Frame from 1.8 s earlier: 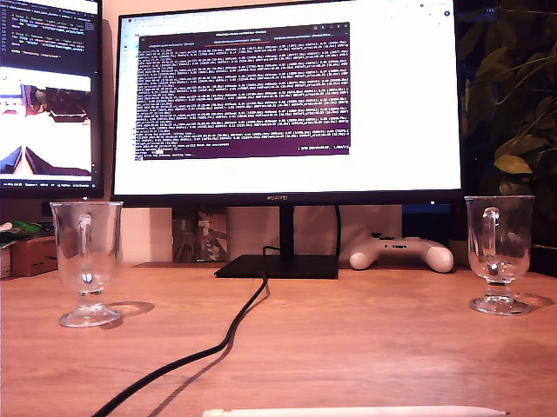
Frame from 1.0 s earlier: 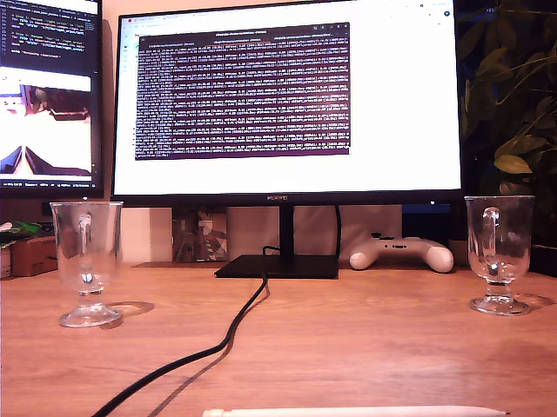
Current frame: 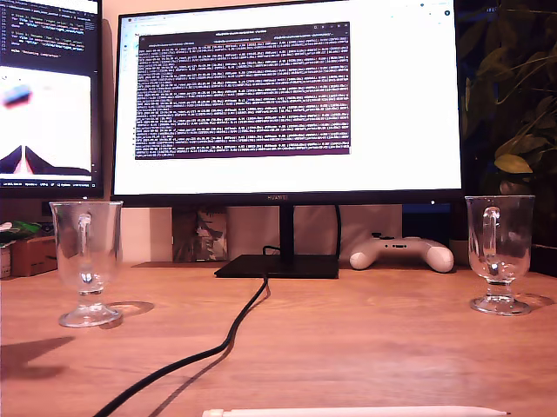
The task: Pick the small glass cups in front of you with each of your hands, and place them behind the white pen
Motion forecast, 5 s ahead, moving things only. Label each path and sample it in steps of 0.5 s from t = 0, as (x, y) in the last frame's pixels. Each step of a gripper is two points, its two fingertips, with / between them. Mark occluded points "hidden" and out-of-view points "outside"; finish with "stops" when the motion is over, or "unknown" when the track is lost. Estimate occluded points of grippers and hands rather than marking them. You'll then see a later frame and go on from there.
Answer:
clear glass mug: (500, 250) (500, 250) (500, 250) (500, 250) (500, 250) (495, 249) (486, 248) (480, 247) (474, 246) (465, 245) (462, 245)
left gripper: outside (24, 102)/(31, 89) (53, 99)/(60, 88) (70, 97)/(78, 88) (70, 96)/(78, 86) (71, 118)/(79, 109) (79, 138)/(88, 131) (113, 116)/(121, 111) (118, 138)/(138, 126) (70, 184)/(97, 176) (64, 204)/(91, 198)
right gripper: outside outside outside (466, 195)/(503, 198) (471, 227)/(495, 229) (476, 238)/(493, 240) (477, 238)/(493, 240) (476, 237)/(491, 240) (473, 236)/(488, 238) (467, 235)/(482, 237) (464, 234)/(479, 237)

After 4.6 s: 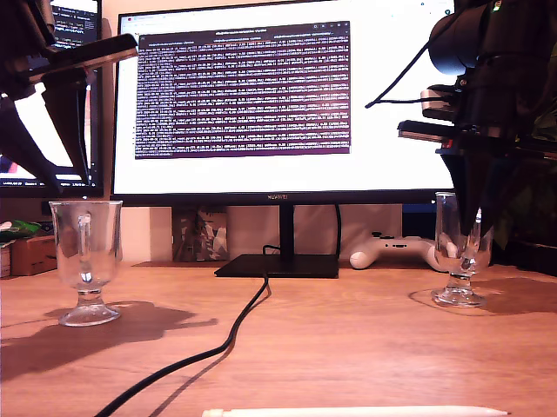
clear glass mug: (87, 259) (88, 258) (90, 258) (91, 257) (86, 257) (80, 251) (97, 236) (157, 227) (217, 218) (257, 223) (266, 248)
clear glass mug: (464, 245) (461, 245) (459, 244) (456, 244) (456, 244) (458, 242) (460, 230) (426, 222) (393, 215) (375, 220) (381, 244)
left gripper: (61, 191)/(88, 185) (64, 206)/(91, 200) (68, 221)/(94, 215) (71, 235)/(97, 230) (60, 235)/(80, 235) (57, 231)/(74, 231) (61, 212)/(79, 211) (112, 200)/(129, 197) (164, 187)/(178, 182) (199, 188)/(211, 182) (208, 208)/(221, 202)
right gripper: (466, 235)/(481, 237) (463, 234)/(479, 237) (461, 233)/(477, 236) (459, 233)/(474, 235) (459, 233)/(474, 235) (462, 228)/(479, 230) (473, 207)/(492, 207) (452, 196)/(469, 197) (430, 184)/(445, 187) (420, 185)/(434, 189) (427, 206)/(441, 209)

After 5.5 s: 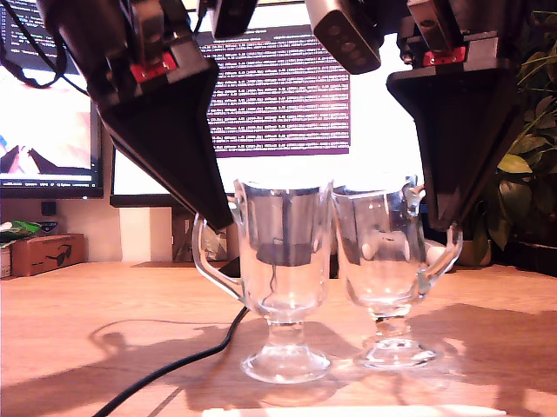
clear glass mug: (275, 274) (276, 269) (265, 268) (265, 273) (260, 293) stops
clear glass mug: (387, 268) (382, 262) (377, 262) (391, 288) stops
left gripper: (218, 228)/(231, 222) (218, 228)/(231, 222) (211, 228)/(224, 222) (207, 231)/(221, 222) (200, 247)/(218, 237) (200, 265)/(216, 257) (174, 234)/(191, 226) (120, 190)/(133, 183) (101, 177)/(110, 172) outside outside
right gripper: (434, 226)/(449, 228) (423, 226)/(437, 228) (422, 226)/(436, 228) (433, 225)/(453, 229) (451, 226)/(473, 230) (461, 226)/(484, 231) (461, 214)/(484, 219) (477, 146)/(491, 149) (445, 108)/(452, 106) outside outside

